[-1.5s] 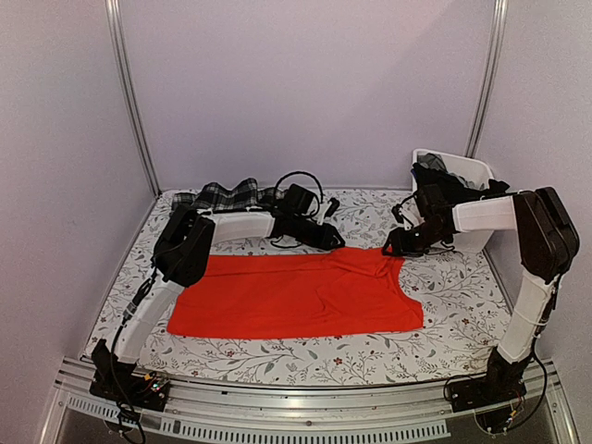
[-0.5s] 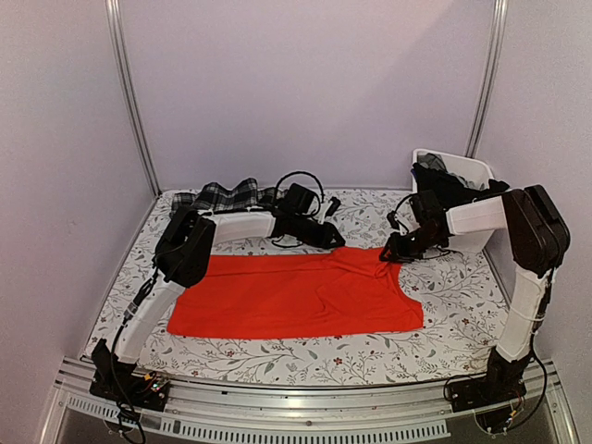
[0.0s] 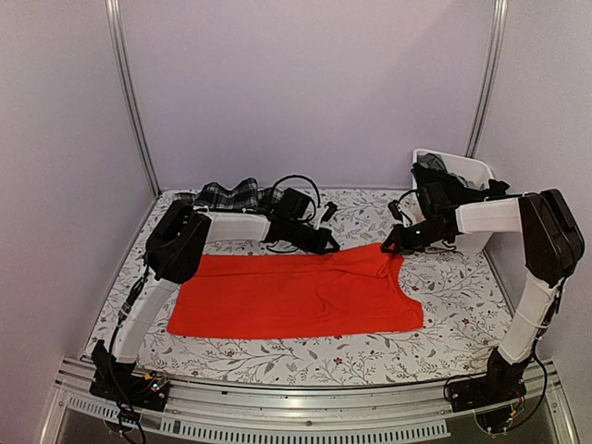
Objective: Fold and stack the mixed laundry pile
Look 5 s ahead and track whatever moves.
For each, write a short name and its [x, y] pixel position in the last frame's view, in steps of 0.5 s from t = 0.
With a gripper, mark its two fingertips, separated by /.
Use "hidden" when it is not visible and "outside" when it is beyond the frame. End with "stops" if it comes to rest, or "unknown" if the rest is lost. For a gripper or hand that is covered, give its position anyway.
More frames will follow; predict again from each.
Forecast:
left gripper: [339, 248]/[333, 253] [337, 257]/[330, 263] [334, 266]/[327, 273] [330, 272]/[323, 279] [327, 271]/[318, 278] [353, 284]/[338, 292] [378, 298]/[360, 305] [378, 302]/[362, 307] [364, 290]/[350, 294] [334, 250]/[323, 257] [295, 258]/[287, 265]
right gripper: [380, 249]/[387, 253] [380, 262]/[387, 265] [379, 274]/[387, 278] [377, 287]/[385, 290] [381, 271]/[389, 276] [384, 252]/[393, 258] [383, 249]/[391, 255] [382, 250]/[390, 256] [383, 247]/[392, 253] [373, 243]/[382, 249] [339, 256]/[349, 262]

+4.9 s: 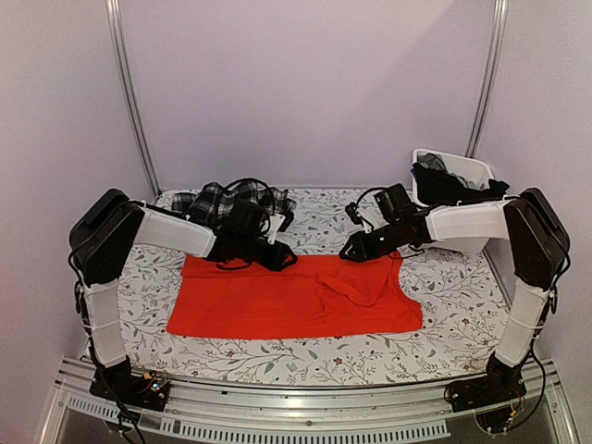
red t-shirt: [294, 294] [294, 294] [294, 294] [292, 294] [290, 291] [293, 286] [299, 286] [300, 281] [301, 276] [294, 279] [307, 268]
left gripper: [298, 259]/[290, 265] [276, 253]/[269, 260] [254, 247]/[249, 255] [239, 257]/[234, 265] [238, 280]/[232, 289] [245, 285]/[238, 294] [241, 270]/[234, 278] [236, 285]/[229, 293] [231, 301]/[225, 308] [222, 315]/[217, 321] [231, 298]/[225, 306]
right gripper: [339, 254]/[349, 260] [339, 268]/[350, 273] [339, 282]/[352, 285] [339, 281]/[350, 285] [333, 262]/[342, 267] [333, 245]/[342, 250] [345, 246]/[354, 252] [347, 240]/[355, 246] [349, 234]/[357, 241] [346, 253]/[355, 259] [354, 241]/[361, 246]

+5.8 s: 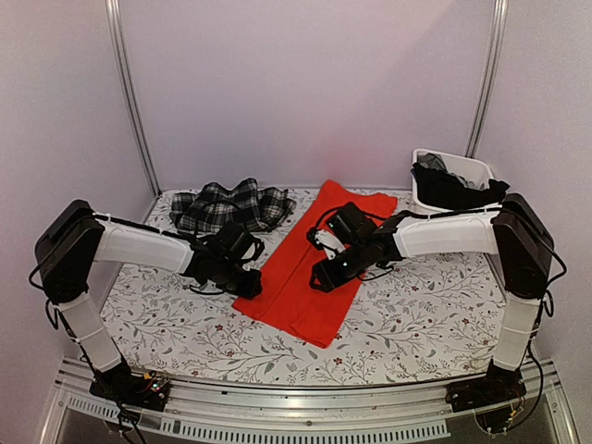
red t-shirt: [314, 263] [329, 267] [336, 283] [339, 289] [339, 289] [339, 289] [339, 293] [342, 279] [343, 264] [343, 257] [342, 254]
left gripper: [262, 289]/[254, 297] [283, 315]/[277, 325] [282, 333]/[273, 343] [278, 349]/[269, 358] [282, 360]/[273, 366] [288, 362]/[278, 367] [287, 369]/[282, 373] [303, 318]/[298, 322] [310, 267]/[306, 272] [308, 251]/[305, 256] [308, 242]/[305, 245]
right gripper: [310, 285]/[323, 290] [325, 312]/[337, 318] [355, 327]/[367, 332] [379, 348]/[390, 352] [372, 364]/[382, 368] [367, 374]/[375, 378] [375, 382]/[380, 386] [383, 335]/[389, 340] [384, 279]/[389, 283] [376, 256]/[381, 259] [375, 249]/[380, 253]

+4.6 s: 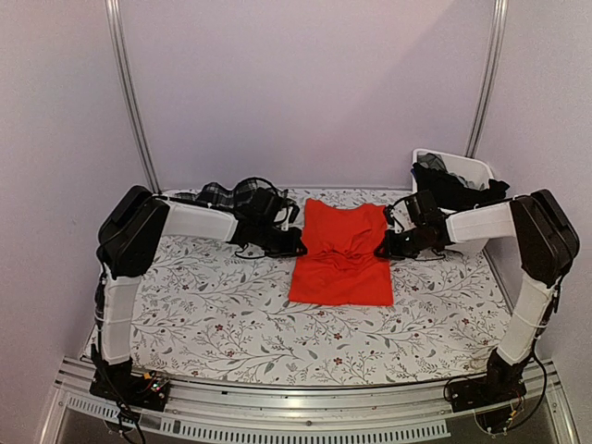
left gripper: [307, 250]/[304, 254] [308, 240]/[305, 243] [303, 238]/[297, 243] [303, 236]/[296, 241] [321, 242]/[314, 246] [317, 229]/[310, 234] [326, 257]/[317, 262] [316, 292]/[308, 296] [303, 293]/[297, 296] [297, 295]/[293, 298] [291, 305]/[288, 308]
right gripper: [374, 253]/[379, 256] [376, 248]/[380, 252] [372, 245]/[379, 250] [364, 250]/[374, 256] [351, 257]/[361, 261] [354, 237]/[363, 242] [348, 247]/[358, 252] [360, 288]/[369, 293] [373, 291]/[381, 295] [381, 298]/[387, 302] [387, 310]/[392, 314]

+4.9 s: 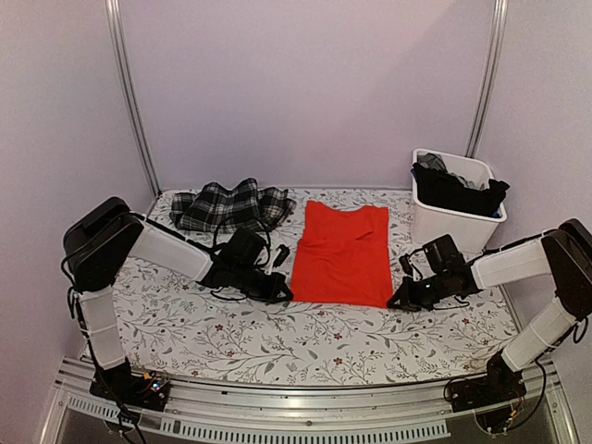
red t-shirt: [344, 256] [337, 288] [335, 292] [337, 272] [333, 262] [335, 260] [338, 255] [338, 259] [304, 298] [303, 292] [305, 291]
left gripper: [293, 296]/[290, 300] [286, 328]/[283, 332] [285, 308]/[281, 312] [288, 241]/[285, 245] [285, 234]/[282, 238] [291, 234]/[287, 238] [296, 222]/[293, 225] [297, 235]/[293, 239] [253, 273]/[250, 277] [253, 258]/[250, 262] [251, 240]/[243, 248]
right gripper: [387, 303]/[391, 307] [389, 329]/[393, 333] [389, 310]/[393, 313] [388, 249]/[392, 253] [376, 234]/[380, 238] [377, 236]/[381, 240] [382, 232]/[386, 237] [379, 237]/[383, 241] [338, 267]/[343, 271] [350, 257]/[354, 262] [354, 243]/[363, 249]

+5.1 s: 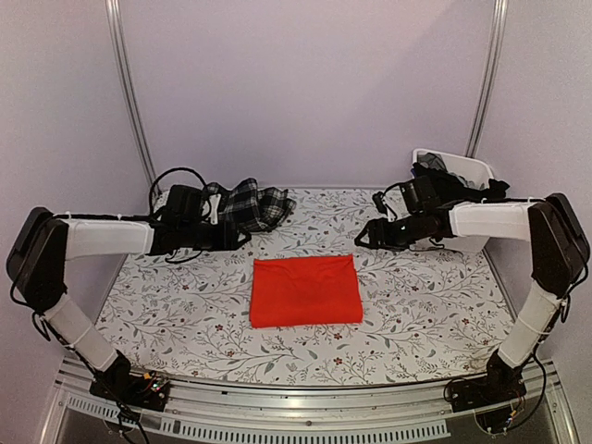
left gripper: [251, 237]/[241, 245] [286, 268]/[276, 273] [281, 256]/[272, 263] [300, 271]/[289, 277] [297, 297]/[286, 303] [286, 279]/[274, 287] [333, 287]/[316, 299] [361, 314]/[345, 324] [365, 323]/[349, 330] [363, 320]/[347, 327] [362, 318]/[346, 325]
right gripper: [354, 241]/[364, 246] [324, 256]/[334, 261] [329, 253]/[338, 259] [319, 253]/[329, 261] [322, 291]/[330, 299] [349, 283]/[355, 294] [374, 280]/[381, 293] [380, 287]/[389, 300] [380, 291]/[386, 307] [368, 292]/[373, 306] [361, 286]/[366, 302]

